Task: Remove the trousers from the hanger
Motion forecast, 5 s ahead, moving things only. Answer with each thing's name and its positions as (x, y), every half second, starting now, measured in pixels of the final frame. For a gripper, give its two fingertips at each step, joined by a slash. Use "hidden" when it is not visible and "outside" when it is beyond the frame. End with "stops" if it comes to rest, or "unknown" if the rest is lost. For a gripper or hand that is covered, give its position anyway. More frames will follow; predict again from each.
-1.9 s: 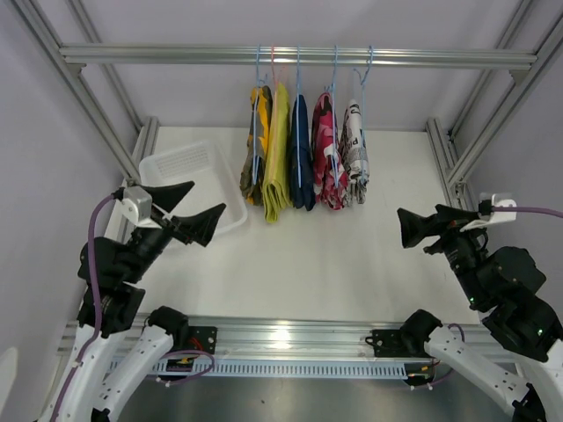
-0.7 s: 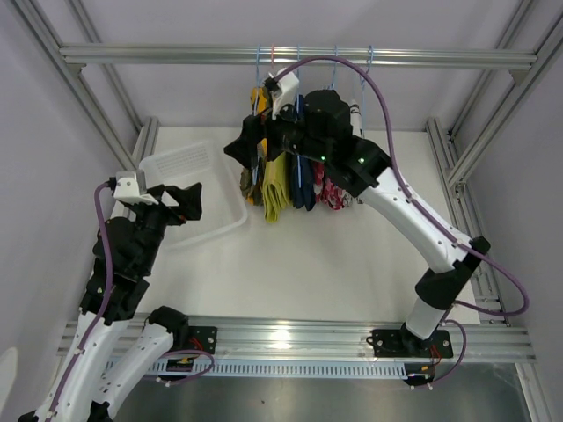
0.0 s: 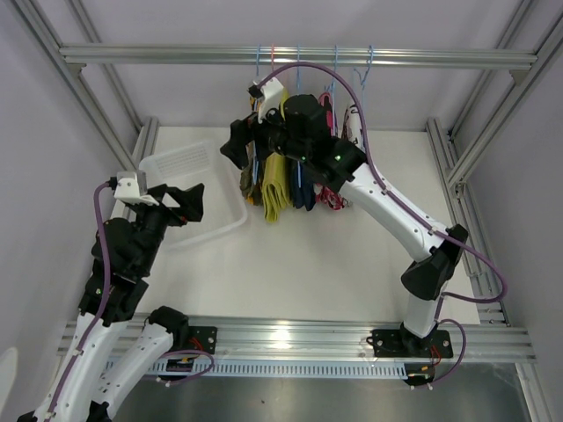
orange camouflage trousers: (256, 148) (256, 146) (255, 145) (252, 144) (245, 142) (240, 143) (247, 147) (249, 146) (240, 135) (248, 143) (241, 145)
light blue wire hanger: (257, 123) (258, 123) (258, 122) (257, 121) (253, 119) (251, 118) (253, 120) (254, 122) (249, 122) (246, 123) (243, 122)
pink camouflage trousers on blue hanger: (328, 153) (328, 153) (329, 152) (329, 152) (329, 150) (329, 149) (328, 144) (326, 140) (324, 134) (326, 140) (328, 150)
robot's left gripper: (168, 184)/(202, 183) (169, 183)/(202, 183) (172, 183)/(205, 184) (175, 184)/(208, 185) (178, 183)/(211, 186) (180, 183)/(213, 186) stops
robot's right gripper: (222, 149)/(247, 131) (230, 142)/(257, 124) (234, 131)/(259, 119) (227, 133)/(243, 125) (232, 134)/(236, 133) (239, 134)/(239, 134) (232, 133)/(238, 129) (237, 124)/(239, 123) (238, 125)/(238, 125) (232, 128)/(232, 128) (231, 127)/(231, 127)

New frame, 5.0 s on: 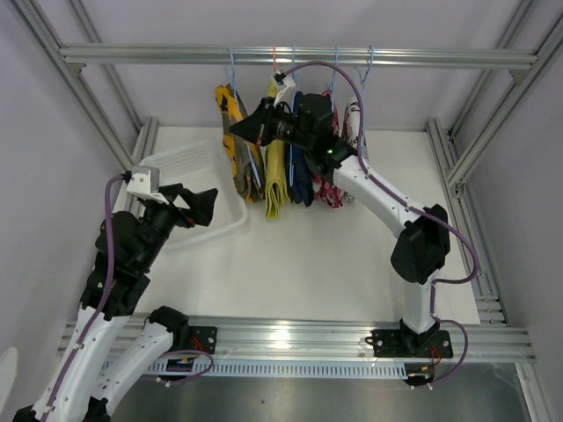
orange camouflage trousers: (241, 144) (241, 154) (244, 159) (240, 156) (232, 143) (234, 144) (235, 146) stops
light blue wire hanger: (243, 123) (239, 113) (241, 115) (237, 120) (234, 119) (235, 121) (236, 121) (236, 121) (232, 122) (228, 124) (228, 124)
robot's right gripper: (231, 127)/(231, 127) (233, 115)/(233, 115) (237, 117)/(237, 117) (225, 120)/(231, 117) (214, 123)/(226, 116) (227, 121)/(247, 109) (221, 128)/(240, 117) (217, 124)/(229, 117) (218, 121)/(225, 116) (213, 126)/(218, 121) (206, 138)/(210, 134)

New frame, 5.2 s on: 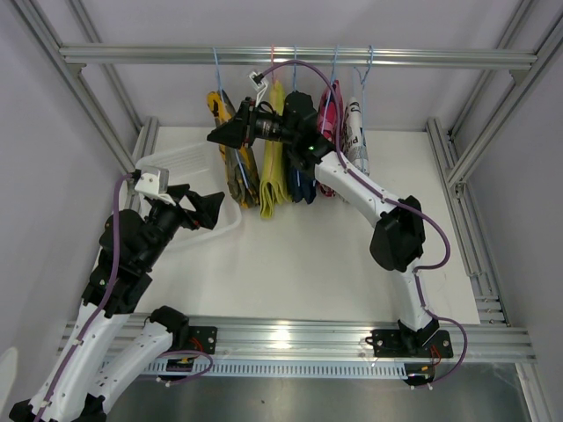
light blue wire hanger: (229, 124) (228, 122) (228, 122) (228, 122) (231, 120) (228, 120) (227, 117) (230, 114) (232, 111) (234, 109) (233, 104)
robot's left gripper: (191, 185)/(223, 192) (191, 185)/(223, 192) (192, 185)/(224, 192) (193, 185)/(225, 193) (195, 185)/(226, 193) (197, 185)/(228, 194) (199, 186)/(230, 195) (202, 186)/(232, 196) stops
robot's right gripper: (207, 138)/(210, 135) (211, 136)/(211, 136) (210, 133)/(210, 133) (209, 130)/(209, 130) (216, 123)/(216, 123) (214, 123)/(214, 123) (212, 114)/(212, 114) (216, 105)/(216, 105) (222, 100)/(222, 100) (225, 96)/(225, 96) (226, 89)/(226, 89)

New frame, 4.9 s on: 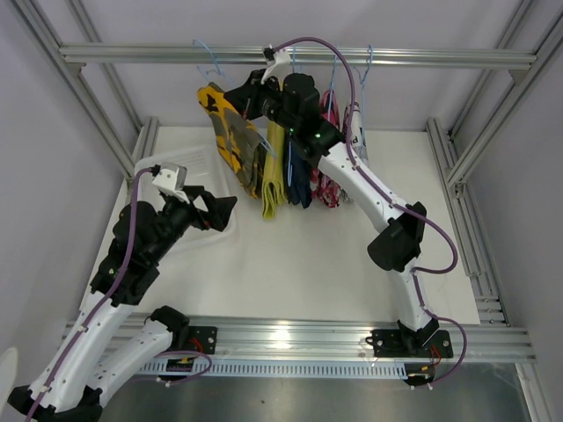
orange camouflage trousers: (235, 138) (221, 143) (256, 144) (286, 177) (301, 216) (307, 223) (309, 222) (294, 222) (290, 224) stops
light blue wire hanger: (235, 106) (227, 95) (274, 102) (320, 149) (331, 191) (331, 204) (321, 218) (298, 229) (286, 233) (286, 228) (288, 215)
yellow trousers on pink hanger: (274, 150) (274, 150) (281, 155) (285, 155) (284, 153) stops
robot's left gripper: (206, 187)/(236, 197) (208, 187)/(238, 197) (209, 188)/(239, 198) (212, 189)/(242, 201) (238, 188)/(245, 190) (285, 182)/(287, 182) (286, 176)/(289, 177) (281, 171)/(285, 172) (285, 169)/(290, 171) (288, 176)/(293, 178) (216, 192)/(235, 201)
robot's right gripper: (227, 91)/(227, 91) (228, 78)/(228, 78) (266, 89)/(266, 89) (329, 141)/(329, 141) (336, 178)/(336, 178) (335, 195)/(335, 195) (306, 217)/(306, 217) (278, 235)/(278, 234) (269, 239)/(269, 239) (270, 230)/(270, 230) (277, 214)/(277, 214)

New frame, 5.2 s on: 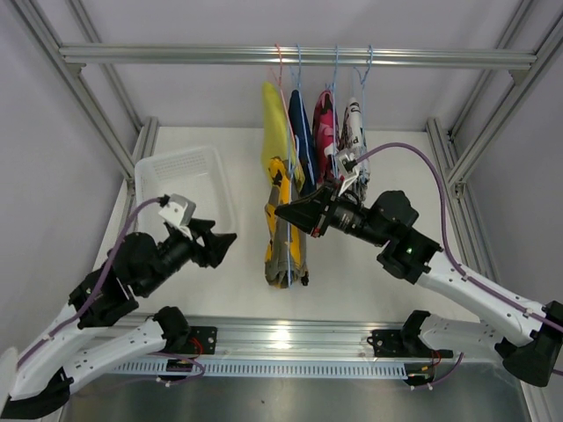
orange camouflage trousers: (285, 226) (276, 213) (276, 206) (269, 205) (254, 200) (249, 188) (260, 179) (289, 175) (324, 171) (358, 170) (353, 173)
light blue wire hanger: (289, 209) (283, 177) (277, 156) (261, 148) (242, 147) (240, 143) (266, 140) (313, 138) (352, 133) (392, 130) (386, 133)
yellow trousers on pink hanger: (282, 149) (282, 144) (280, 142) (278, 142) (278, 142) (279, 142) (285, 142) (308, 139) (350, 136) (392, 137) (387, 141)
navy trousers on blue hanger: (303, 146) (302, 146) (301, 145) (300, 145) (300, 145) (300, 145) (305, 145) (327, 143) (367, 141) (408, 143) (405, 145)
pink camouflage trousers on blue hanger: (328, 150) (328, 150) (328, 150) (328, 150) (328, 150) (328, 150) (331, 150) (346, 147) (379, 146) (418, 151) (420, 152)
black-and-white printed trousers on blue hanger: (355, 151) (355, 151) (355, 151) (355, 151) (355, 151) (355, 151) (356, 150) (368, 148) (399, 146) (439, 150) (439, 152)
robot's left gripper: (216, 221)/(236, 233) (239, 226)/(262, 237) (235, 227)/(260, 240) (237, 228)/(265, 243) (228, 230)/(257, 244) (224, 234)/(254, 247) (225, 238)/(255, 250) (230, 241)/(259, 254) (235, 244)/(265, 258) (240, 248)/(269, 263) (242, 249)/(271, 265)
robot's right gripper: (277, 207)/(277, 207) (266, 164)/(266, 164) (273, 140)/(273, 140) (257, 147)/(257, 147) (222, 144)/(222, 144) (221, 121)/(221, 121) (263, 119)/(263, 119) (309, 115)/(309, 115) (357, 113)/(357, 113) (400, 113)/(400, 113) (377, 118)/(377, 118)

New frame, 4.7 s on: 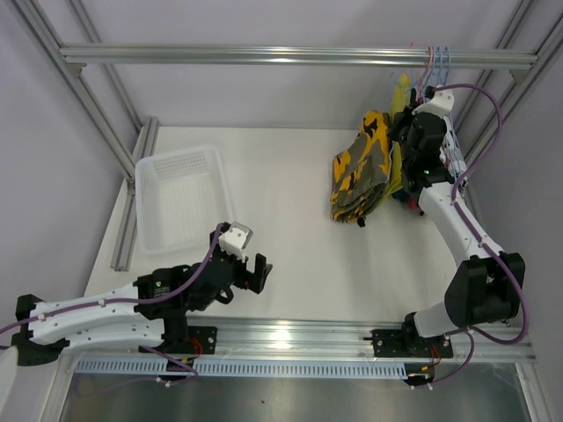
orange camouflage trousers: (362, 170) (345, 177) (327, 187) (325, 192) (327, 192) (326, 193) (328, 193) (328, 193) (325, 193) (317, 194) (310, 185)
light blue wire hanger: (398, 130) (375, 136) (349, 144) (345, 148) (348, 150) (347, 150) (346, 152) (346, 153) (345, 162) (342, 178) (339, 193)
yellow trousers on pink hanger: (397, 140) (383, 142) (373, 145) (370, 146) (370, 146) (370, 146) (370, 146) (370, 146) (371, 145) (372, 142) (373, 138)
black-and-white printed trousers on blue hanger: (446, 152) (438, 153) (437, 154) stops
robot's left gripper: (242, 249)/(271, 264) (242, 248)/(271, 263) (263, 231)/(295, 248) (283, 206)/(315, 219) (297, 199)/(328, 213) (301, 196)/(332, 209) (300, 191)/(330, 203) (311, 191)/(339, 201) (329, 198)/(331, 198) (319, 189)/(321, 190) (302, 173)/(305, 175)
robot's right gripper: (399, 113)/(399, 113) (358, 122)/(358, 122) (328, 132)/(328, 132) (336, 133)/(336, 133) (341, 134)/(341, 134) (339, 135)/(339, 135) (338, 137)/(338, 137) (338, 138)/(338, 138) (337, 144)/(337, 144) (341, 169)/(341, 169) (336, 195)/(336, 195)

